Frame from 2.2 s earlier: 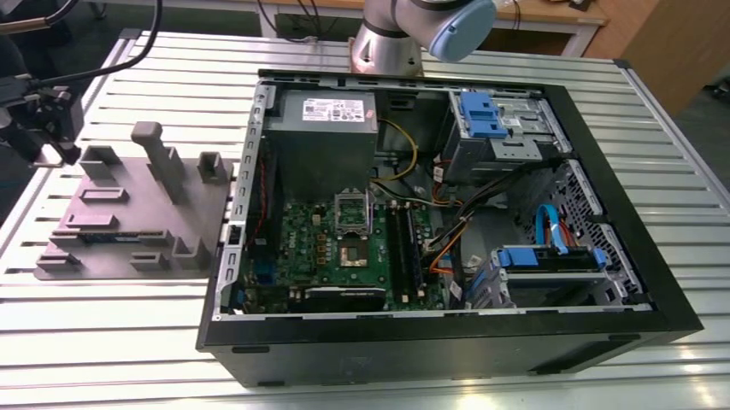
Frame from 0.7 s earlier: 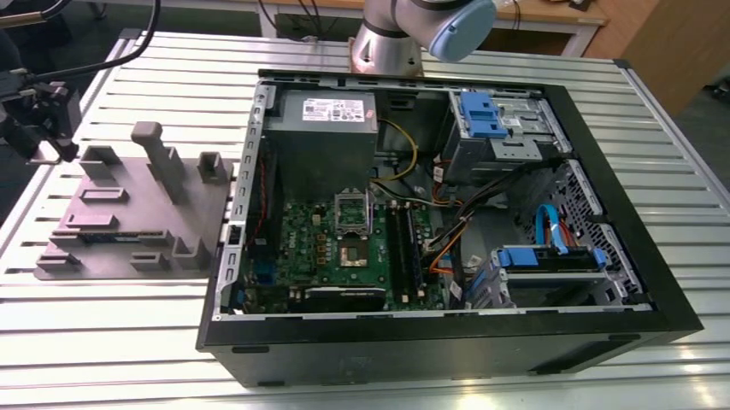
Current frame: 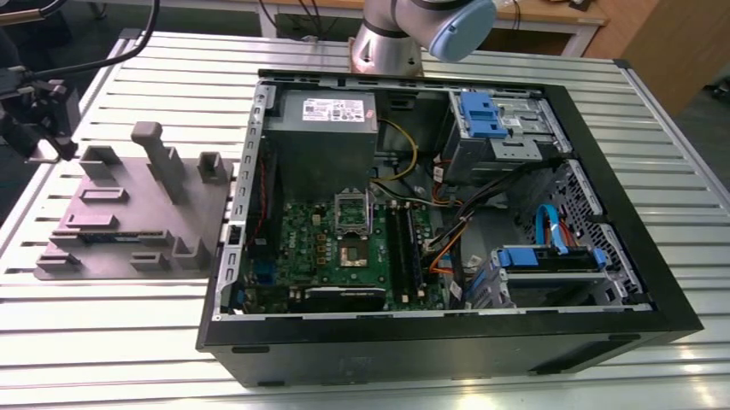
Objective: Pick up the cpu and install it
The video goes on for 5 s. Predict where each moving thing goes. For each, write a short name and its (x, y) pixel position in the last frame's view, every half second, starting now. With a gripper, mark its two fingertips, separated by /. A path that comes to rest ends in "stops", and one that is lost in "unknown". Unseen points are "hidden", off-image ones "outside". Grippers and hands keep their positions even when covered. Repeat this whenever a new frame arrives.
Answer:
square silver CPU: (46, 156) (45, 155) (44, 154) (42, 153) (41, 152) (39, 150) (38, 148) (36, 146) (34, 145) (32, 142) (29, 140)
gripper: (76, 152)/(43, 151) (75, 151)/(42, 149) (74, 150)/(41, 148) (73, 149)/(40, 147) (72, 148)/(39, 146) (71, 146)/(37, 144) (69, 145)/(36, 142) (68, 143)/(34, 141) (67, 141)/(33, 139) (65, 138)/(30, 136) (63, 136)/(28, 134)

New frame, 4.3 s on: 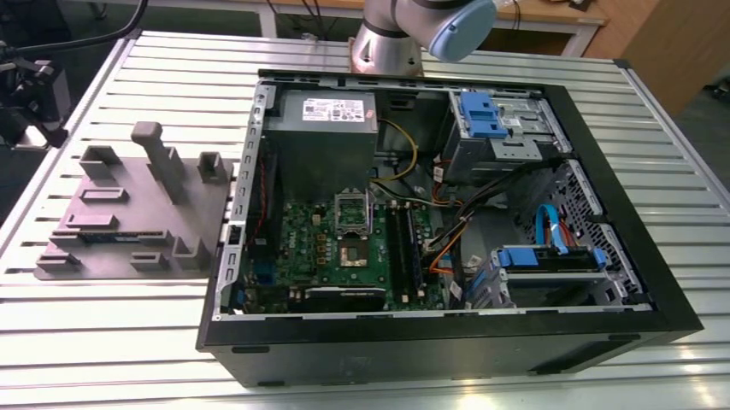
square silver CPU: (33, 143) (30, 141) (27, 138) (24, 136) (21, 132) (18, 129) (15, 125) (11, 120) (6, 113) (2, 106) (0, 102)
gripper: (65, 139)/(31, 137) (64, 137)/(29, 135) (62, 135)/(27, 133) (60, 133)/(25, 130) (58, 130)/(23, 128) (56, 127)/(20, 124) (53, 123)/(17, 120) (49, 117)/(12, 115) (44, 111)/(7, 108) (39, 104)/(1, 102) (37, 102)/outside

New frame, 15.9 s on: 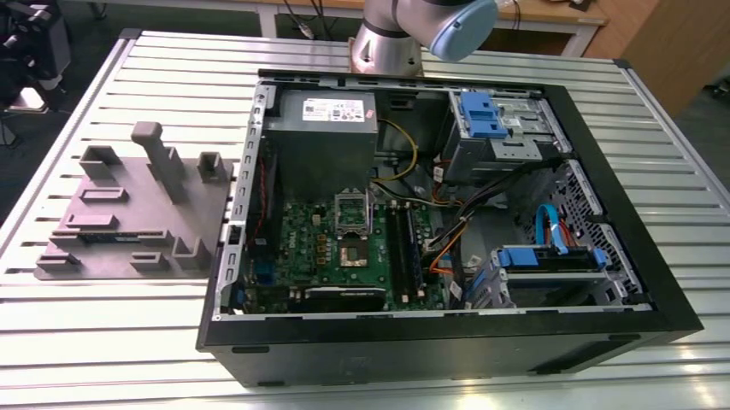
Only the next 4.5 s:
square silver CPU: (29, 104) (31, 104) (33, 104) (35, 104) (37, 104) (40, 104) (42, 104) stops
gripper: (65, 103)/(27, 100) (66, 103)/(28, 100) (68, 103)/(30, 100) (70, 103)/(33, 101) (73, 103)/(35, 101) (75, 104)/(37, 101) (77, 104)/(40, 101) stops

